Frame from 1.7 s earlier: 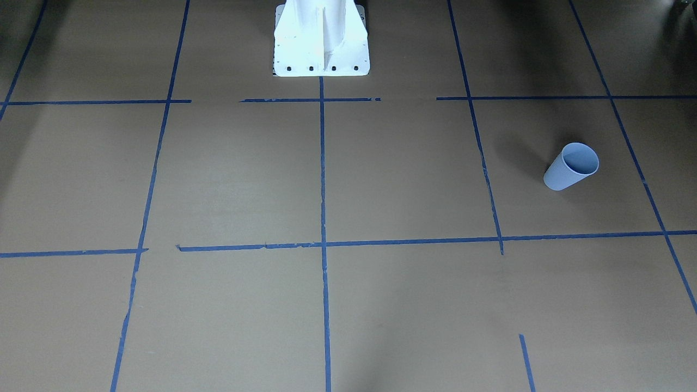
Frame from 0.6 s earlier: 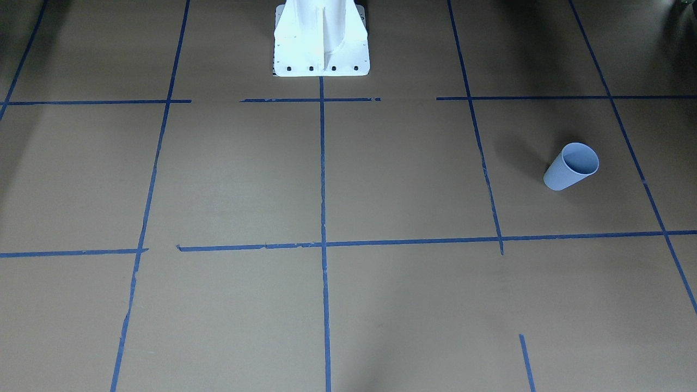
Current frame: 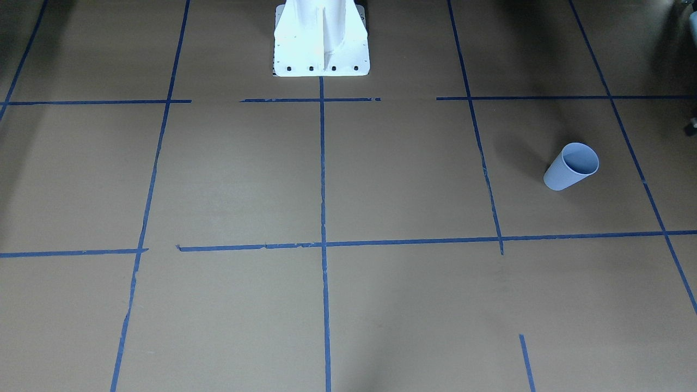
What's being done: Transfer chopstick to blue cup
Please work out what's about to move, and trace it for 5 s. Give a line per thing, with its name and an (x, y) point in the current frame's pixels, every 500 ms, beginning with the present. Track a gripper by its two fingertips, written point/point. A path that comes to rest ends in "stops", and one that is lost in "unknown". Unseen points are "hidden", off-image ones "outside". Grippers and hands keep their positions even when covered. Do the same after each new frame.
blue cup: (571, 167) (571, 167) (571, 167) (571, 167) (565, 167) (498, 161) (416, 154) (368, 159) (326, 167) stops
robot's left gripper: outside/(687, 133) (643, 151)/(608, 148) (611, 161)/(577, 158) (601, 168)/(569, 167) (580, 171)/(575, 171) (556, 157)/(555, 157) (440, 151)/(438, 151) (356, 161)/(354, 161) (340, 167)/(338, 168) (344, 168)/(335, 168) (358, 162)/(323, 164)

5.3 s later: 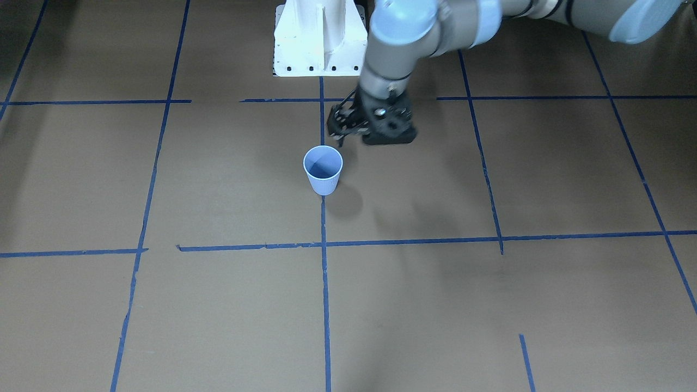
robot's left gripper: (383, 142)/(342, 144) (481, 127)/(435, 125) (574, 136)/(521, 132) (644, 151)/(586, 146) (657, 155)/(599, 148) (657, 155)/(599, 148) (656, 155)/(598, 148) (655, 154)/(597, 147) (655, 153)/(597, 147) (652, 153)/(595, 146) (668, 154)/(611, 145)

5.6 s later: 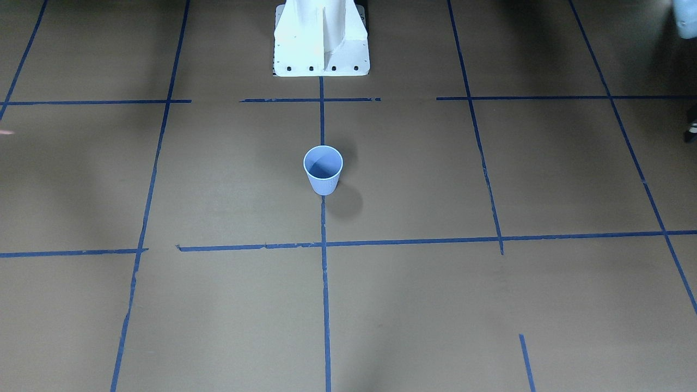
pink chopstick: (4, 132) (127, 133) (250, 134) (299, 148) (323, 165) (327, 172) stops
robot's left gripper: outside/(688, 139) outside outside outside outside outside outside outside outside outside outside
robot's right gripper: outside (90, 123)/(84, 122) (252, 135)/(247, 135) (311, 148)/(306, 148) (325, 151)/(316, 150) (338, 144)/(298, 142) (241, 124)/(186, 125) (42, 125)/outside outside outside outside

